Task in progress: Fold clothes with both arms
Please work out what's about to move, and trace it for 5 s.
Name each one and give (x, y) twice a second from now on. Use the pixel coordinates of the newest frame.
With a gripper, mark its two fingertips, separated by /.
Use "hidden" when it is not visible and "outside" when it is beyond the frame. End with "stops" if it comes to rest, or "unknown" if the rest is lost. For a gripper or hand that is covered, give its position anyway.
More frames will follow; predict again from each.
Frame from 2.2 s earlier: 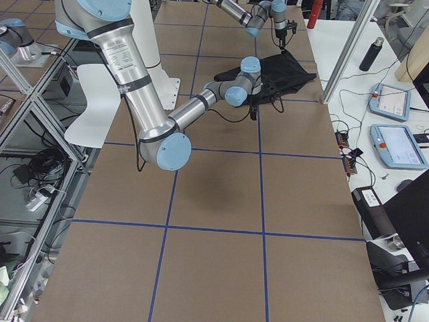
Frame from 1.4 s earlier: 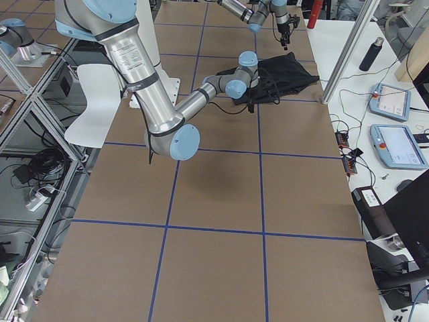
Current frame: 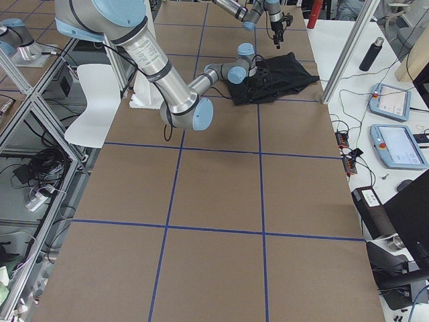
black garment: (271, 78) (271, 78) (271, 78) (271, 78) (269, 79) (264, 81) (259, 82) (254, 85) (249, 87) stops
robot's right gripper: (254, 91)/(252, 102) (253, 95)/(251, 104) (252, 97)/(251, 103) (251, 98)/(250, 102) (251, 99)/(251, 99) (245, 95)/(245, 95) (228, 96)/(228, 97) (218, 97)/(218, 98) (216, 97)/(216, 98) (222, 92)/(221, 101) (238, 88)/(237, 99)

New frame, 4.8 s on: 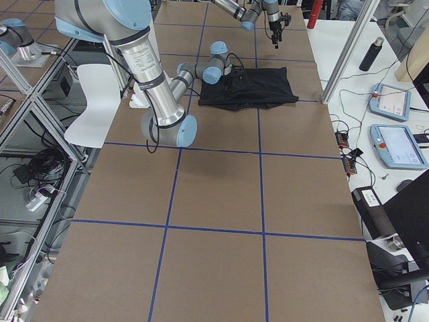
robot's right gripper: (231, 89)/(229, 100) (243, 88)/(242, 97) (247, 87)/(247, 93) (243, 93)/(246, 97) (243, 94)/(247, 97) (245, 96)/(250, 98) (241, 106)/(246, 110) (239, 98)/(244, 102) (228, 95)/(231, 100) (225, 95)/(228, 99) (223, 98)/(226, 101)

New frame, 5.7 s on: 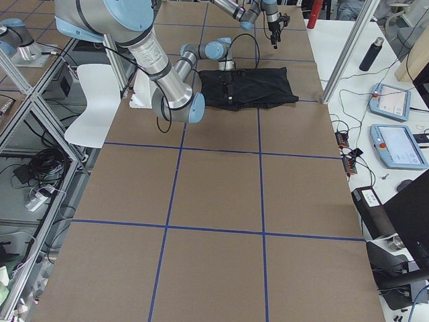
robot's left gripper: (279, 43)/(275, 49) (279, 43)/(275, 49) (279, 43)/(275, 49) (279, 43)/(275, 49) (279, 43)/(275, 49) (279, 43)/(275, 49) (279, 43)/(275, 50) (279, 43)/(276, 49) (260, 49)/(260, 53) (233, 53)/(233, 55) (211, 64)/(213, 65)
robot's right gripper: (226, 102)/(230, 104) (224, 108)/(228, 110) (230, 96)/(234, 100) (252, 91)/(255, 97) (266, 91)/(269, 98) (267, 99)/(271, 105) (268, 103)/(273, 108) (262, 100)/(266, 107) (244, 101)/(245, 111) (230, 103)/(230, 115) (229, 104)/(228, 117)

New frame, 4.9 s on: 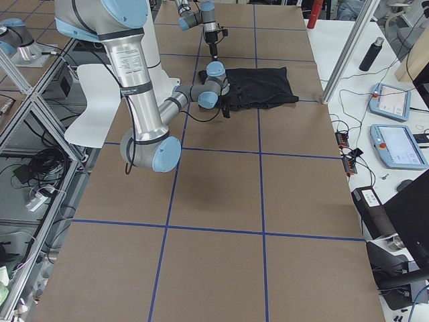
black garment: (247, 88) (247, 88) (247, 88) (247, 88) (247, 88) (247, 88) (247, 88) (247, 88) (247, 88) (244, 89) (238, 91)
robot's left gripper: (214, 62)/(216, 63) (204, 70)/(208, 71) (204, 73)/(207, 74) (204, 75)/(205, 75) (204, 75)/(205, 75) (204, 75)/(205, 75) (204, 75)/(205, 75) (204, 74)/(204, 74) (204, 74)/(204, 74) (202, 74)/(203, 74) (191, 68)/(192, 68)
robot's right gripper: (229, 104)/(228, 117) (228, 103)/(227, 115) (228, 102)/(227, 115) (227, 102)/(226, 115) (225, 98)/(223, 111) (225, 96)/(222, 108) (227, 100)/(224, 110) (227, 103)/(225, 110) (226, 105)/(226, 105) (220, 101)/(220, 102) (201, 99)/(201, 100)

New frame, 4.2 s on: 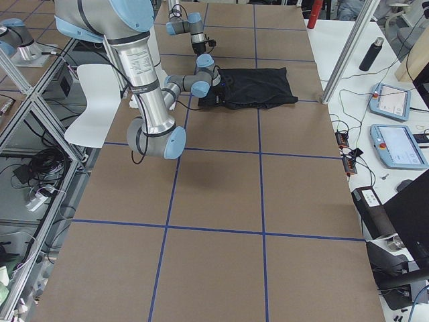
black garment: (247, 88) (241, 90) (235, 92) (233, 93) (237, 94) (242, 94) (247, 93) (252, 93) (257, 93) stops
robot's left gripper: (204, 74)/(204, 74) (198, 72)/(199, 72) (188, 66)/(189, 66) (199, 66)/(199, 66) (219, 67)/(219, 67) (237, 60)/(237, 60) (252, 65)/(252, 65) (264, 68)/(264, 69) (274, 71)/(274, 71) (284, 70)/(284, 71) (283, 61)/(286, 67)
robot's right gripper: (225, 103)/(225, 104) (211, 101)/(211, 101) (198, 98)/(198, 99) (206, 99)/(206, 100) (222, 97)/(222, 97) (232, 99)/(232, 99) (244, 100)/(244, 101) (251, 103)/(250, 103) (251, 106)/(251, 106) (251, 105)/(250, 110) (254, 90)/(251, 102)

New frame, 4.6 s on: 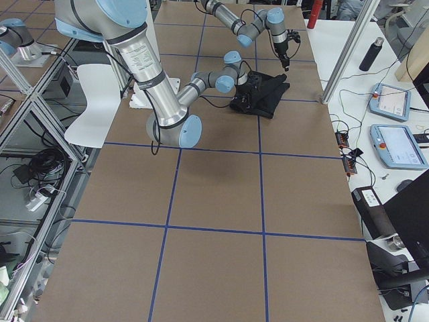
robot's left gripper: (284, 68)/(286, 71) (281, 59)/(283, 65) (276, 50)/(274, 56) (274, 47)/(271, 53) stops
robot's right gripper: (252, 102)/(250, 109) (254, 87)/(251, 99) (245, 81)/(243, 90) (245, 82)/(244, 88) (242, 88)/(243, 91) (242, 90)/(243, 92) (250, 89)/(250, 89) (268, 93)/(268, 93) (278, 107)/(279, 107) (280, 108)/(285, 112) (274, 99)/(280, 104)

